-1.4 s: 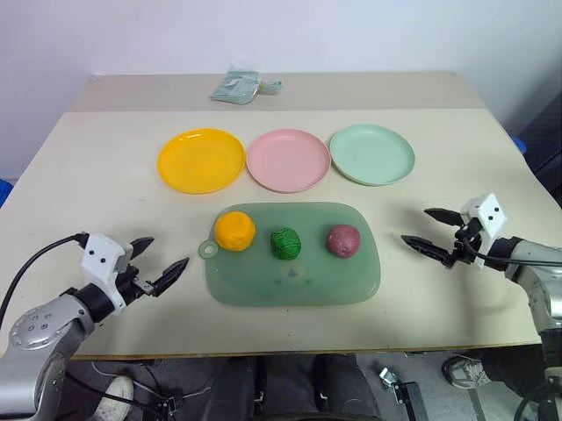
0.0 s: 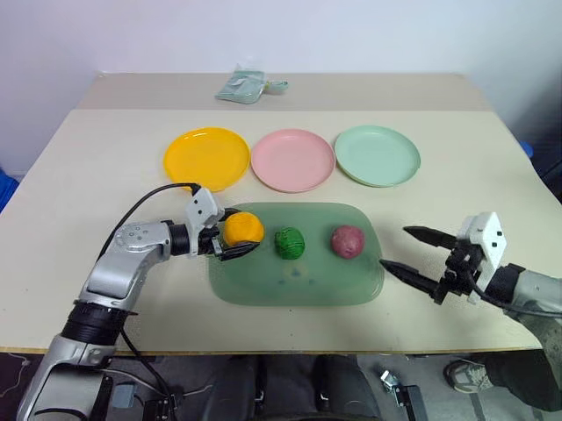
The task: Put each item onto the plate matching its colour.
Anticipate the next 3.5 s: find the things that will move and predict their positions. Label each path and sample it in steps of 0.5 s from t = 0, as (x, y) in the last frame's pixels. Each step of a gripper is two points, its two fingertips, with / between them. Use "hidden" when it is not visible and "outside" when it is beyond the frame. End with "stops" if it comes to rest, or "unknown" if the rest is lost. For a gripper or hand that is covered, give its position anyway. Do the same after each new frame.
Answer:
yellow ball: (243, 230) (220, 196) (191, 158) (190, 161) (190, 161) (190, 161) (190, 161) (185, 162)
green ball: (289, 243) (289, 243) (289, 243) (292, 242) (340, 160) (372, 152) (393, 165) (393, 165)
dark pink ball: (347, 241) (347, 241) (347, 241) (350, 240) (346, 236) (350, 235) (356, 234) (308, 175)
left gripper: (241, 210)/(260, 244) (216, 182)/(237, 202) (183, 148)/(206, 155) (219, 210)/(240, 240) (242, 230)/(261, 268) (247, 233)/(267, 271) (250, 230)/(271, 268) (220, 227)/(248, 254)
right gripper: (402, 228)/(379, 261) (377, 218)/(353, 252) (351, 202)/(328, 236) (305, 222)/(289, 253) (347, 152)/(329, 171) (358, 172)/(341, 198) (355, 215)/(343, 249) (309, 164)/(294, 179)

